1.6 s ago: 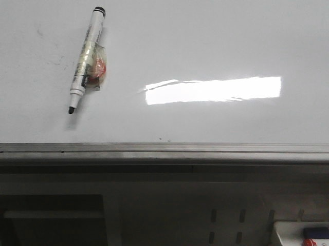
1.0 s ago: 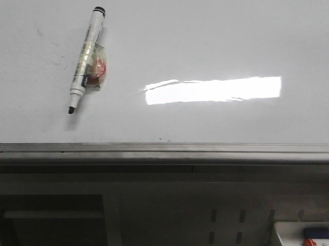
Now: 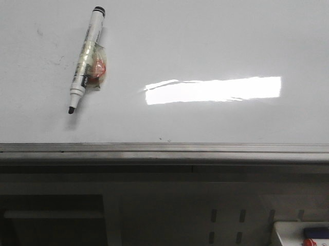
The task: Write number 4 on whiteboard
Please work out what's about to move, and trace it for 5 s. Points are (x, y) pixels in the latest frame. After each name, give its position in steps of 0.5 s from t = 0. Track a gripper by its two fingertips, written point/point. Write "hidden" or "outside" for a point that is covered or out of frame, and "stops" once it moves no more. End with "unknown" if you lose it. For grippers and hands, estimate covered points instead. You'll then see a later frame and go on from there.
white marker with taped red magnet: (88, 60) (88, 60) (88, 60) (88, 60) (88, 60) (89, 46) (91, 10) (85, 3) (77, 3) (72, 8) (109, 20)
robot's left gripper: outside outside outside outside (67, 58)/(88, 53) (99, 89)/(107, 88) (109, 34)/(111, 37) outside/(80, 2) outside/(78, 5) (77, 1)/(75, 9) outside/(76, 8)
robot's right gripper: outside outside outside outside outside outside outside outside (40, 12)/(104, 17) (54, 27)/(73, 27) (55, 37)/(74, 36)

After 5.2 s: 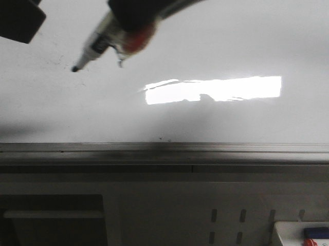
white marker with taped red magnet: (127, 26) (192, 21) (212, 33) (182, 67) (200, 77) (266, 43) (260, 18) (219, 19) (212, 40) (215, 89) hidden
robot's right gripper: (120, 56)/(131, 53) (236, 36)/(244, 34) (218, 65)/(226, 62) (190, 108)/(198, 104) (186, 128)/(194, 124) (304, 87)/(310, 85) outside (223, 53)/(230, 52) (219, 64)/(226, 63) (233, 166)/(239, 162) (202, 36)/(209, 37)

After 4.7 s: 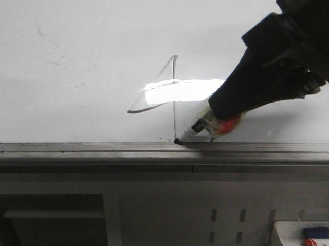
white marker with taped red magnet: (218, 113) hidden hidden hidden (35, 6) (86, 31) (96, 62) (97, 62) (96, 62) stops
robot's left gripper: outside outside outside outside outside (99, 52)/(105, 52) (112, 80)/(118, 79) (111, 79)/(117, 78) (107, 79)/(136, 72) outside outside
robot's right gripper: (232, 164)/(238, 160) outside outside outside outside stops

